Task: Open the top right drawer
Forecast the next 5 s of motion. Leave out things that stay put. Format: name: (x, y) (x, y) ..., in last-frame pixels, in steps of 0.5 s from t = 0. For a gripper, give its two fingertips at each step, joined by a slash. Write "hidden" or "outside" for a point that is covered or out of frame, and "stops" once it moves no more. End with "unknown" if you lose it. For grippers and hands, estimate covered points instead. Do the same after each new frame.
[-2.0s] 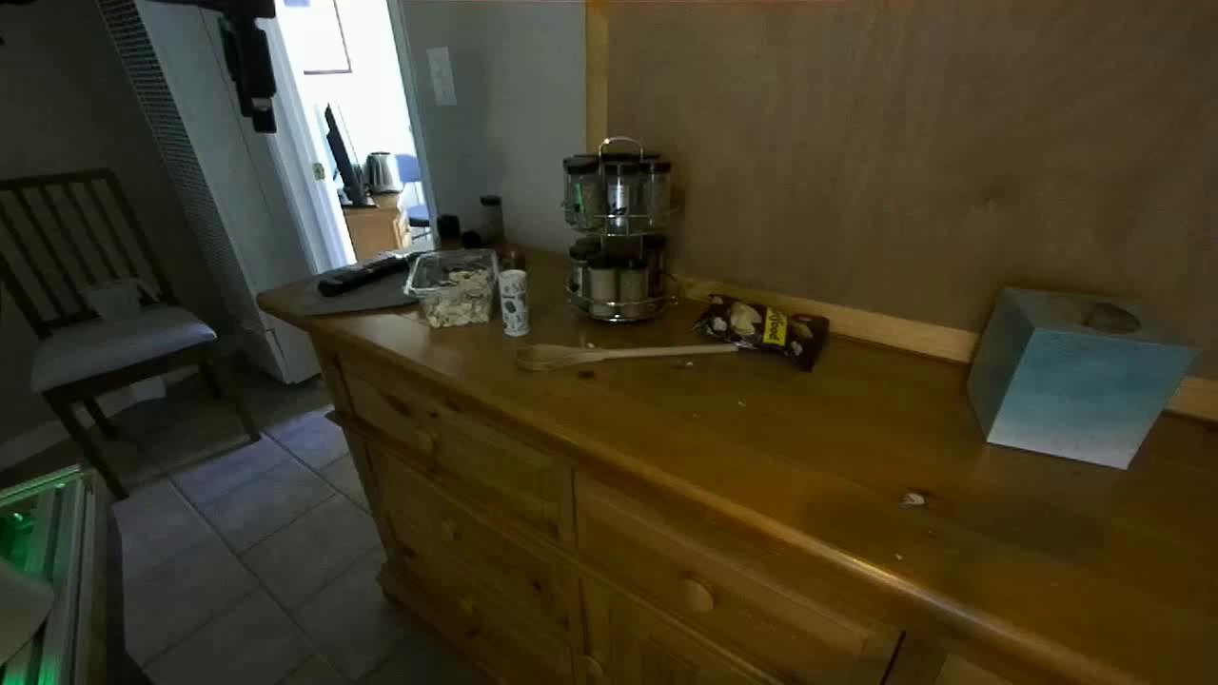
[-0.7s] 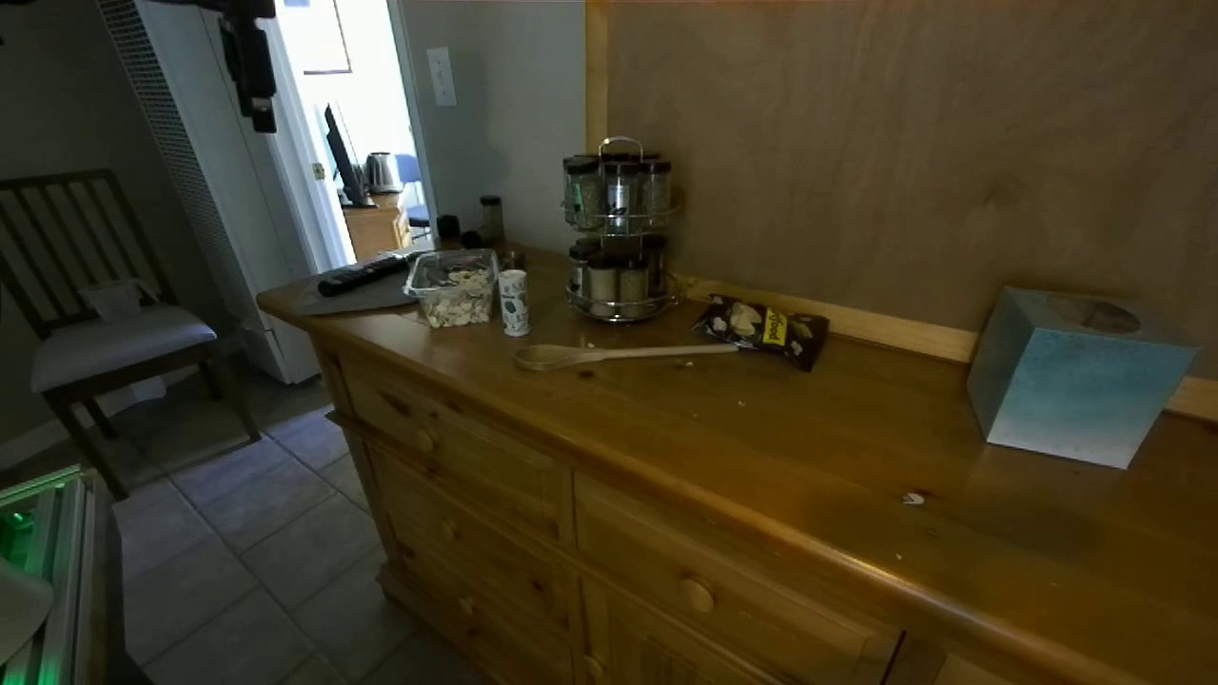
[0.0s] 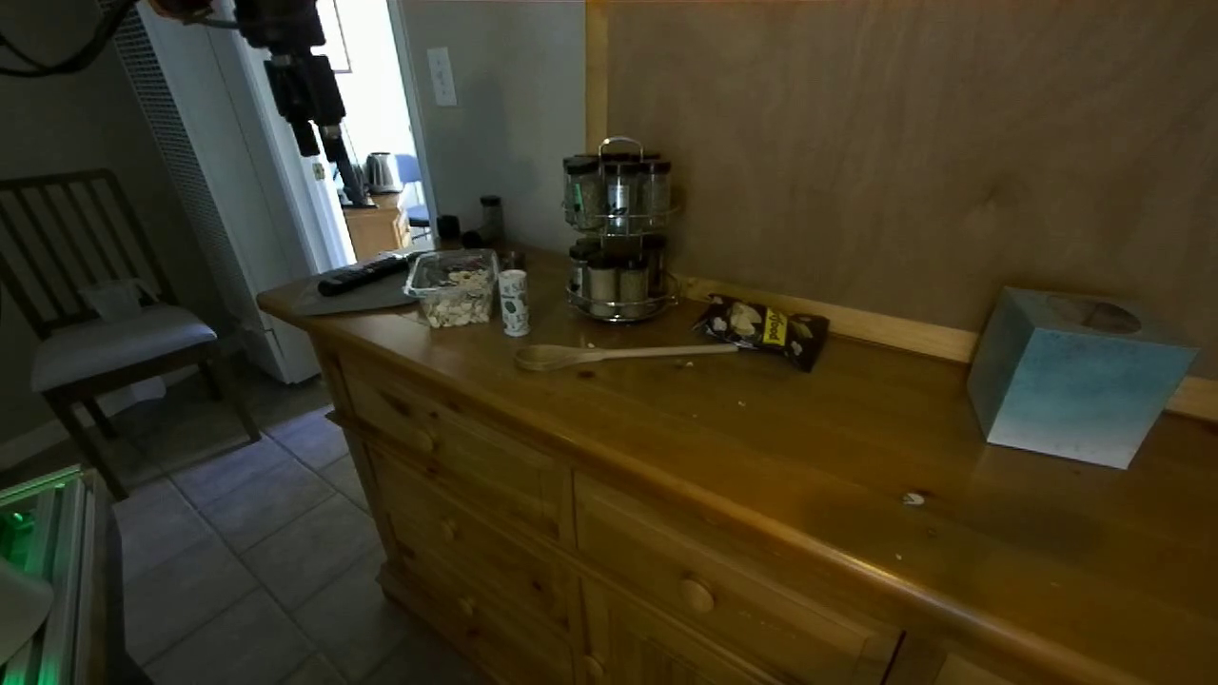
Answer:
gripper: (338, 160)/(315, 156) (372, 222)/(344, 219) (376, 276)/(352, 264) (376, 273)/(351, 262) (395, 307)/(359, 287) (456, 396)/(393, 372) (523, 477)/(457, 451) (579, 488)/(515, 458) (654, 550)/(582, 517) (675, 581)/(603, 542) (675, 580)/(604, 541)

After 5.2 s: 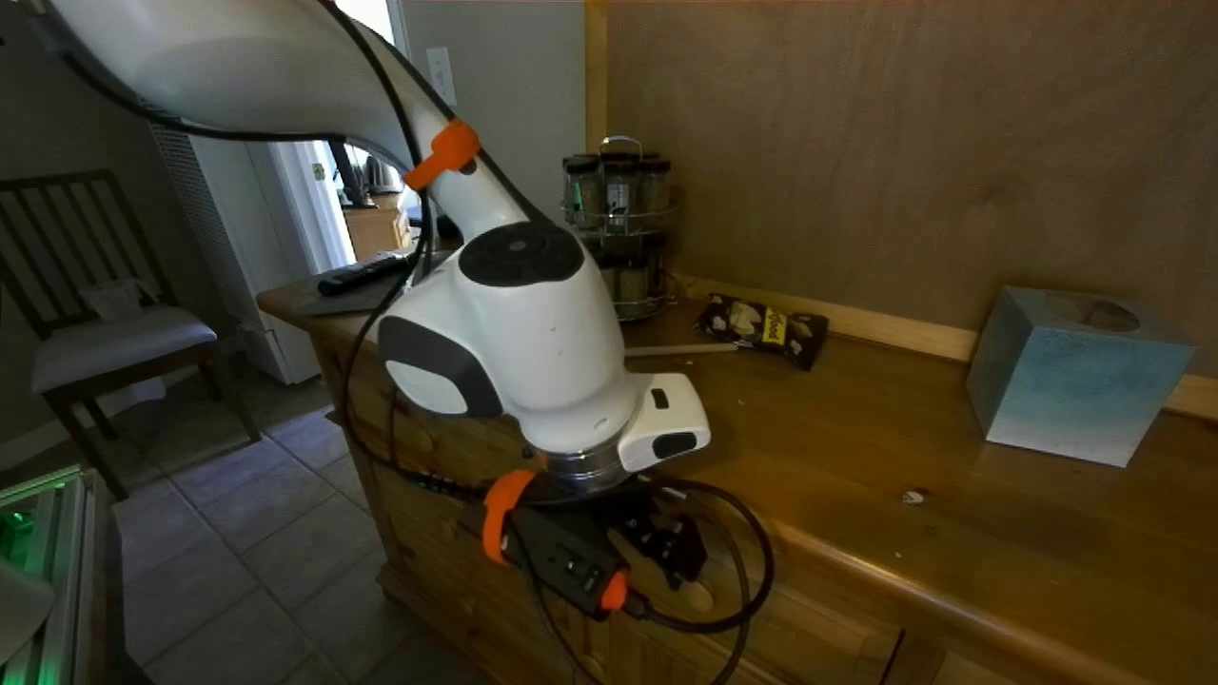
wooden drawer with round knob: (712, 597) (712, 597) (712, 597) (712, 597) (712, 597) (712, 597) (712, 597) (704, 603) (697, 609) (683, 616) (670, 622)
gripper: (675, 580)/(603, 541) (667, 596)/(596, 558) (689, 627)/(617, 588) (712, 637)/(639, 595) (719, 625)/(650, 586) (725, 618)/(664, 583) (714, 609)/(678, 590) (711, 617)/(675, 597) (688, 664)/(650, 640) outside outside

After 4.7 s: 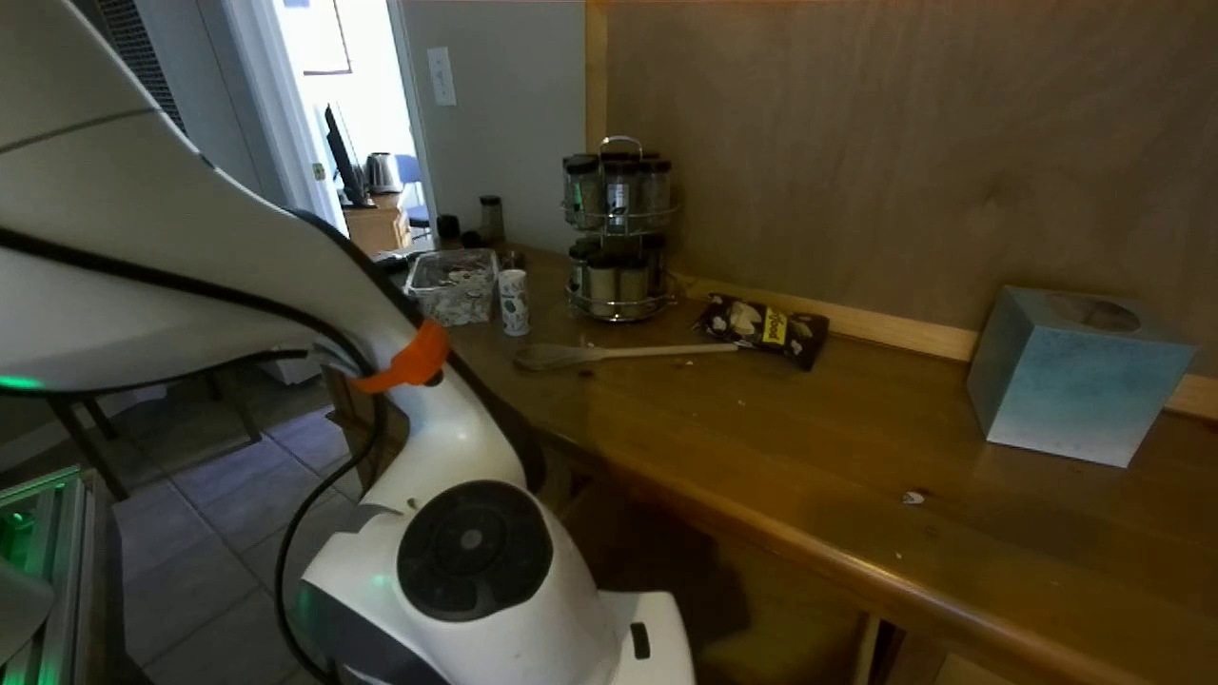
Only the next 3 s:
gripper: outside outside outside outside outside outside/(530, 644) (630, 567)/(552, 505)

